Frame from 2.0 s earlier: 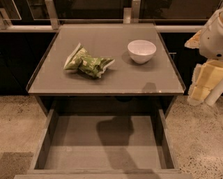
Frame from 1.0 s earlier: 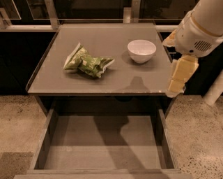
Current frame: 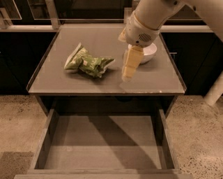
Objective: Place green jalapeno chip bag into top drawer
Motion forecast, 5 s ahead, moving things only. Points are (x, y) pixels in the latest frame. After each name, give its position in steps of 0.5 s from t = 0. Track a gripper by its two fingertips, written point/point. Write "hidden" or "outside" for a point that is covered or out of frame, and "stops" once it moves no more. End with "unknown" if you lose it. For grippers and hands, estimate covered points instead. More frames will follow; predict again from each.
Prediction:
green jalapeno chip bag: (87, 63) (87, 63) (87, 63) (87, 63) (87, 63) (87, 63) (86, 62) (82, 60) (81, 59) (82, 59) (86, 59)
robot gripper with yellow fingers: (126, 80)/(118, 39) (114, 78)/(107, 39) (115, 80)/(110, 41) (106, 74)/(105, 38) (98, 69)/(101, 36) (91, 68)/(95, 38) (85, 72)/(87, 47) (84, 68)/(85, 52) (84, 64)/(85, 55) (85, 61)/(86, 54) (89, 59)/(90, 53)

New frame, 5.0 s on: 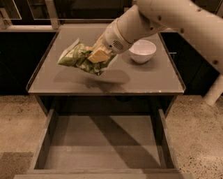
green jalapeno chip bag: (86, 59) (90, 59) (94, 64) (99, 73) (107, 91) (106, 101) (105, 112) (108, 116) (114, 130) (114, 135) (113, 140)
robot gripper with yellow fingers: (89, 59)/(90, 53) (92, 61)/(94, 55) (96, 67)/(99, 60) (101, 75)/(104, 68) (110, 93)/(114, 85) (110, 103)/(113, 96) (109, 114)/(113, 107) (111, 118)/(115, 112) (117, 132)/(120, 127) (116, 136)/(120, 131) (115, 140)/(121, 133)

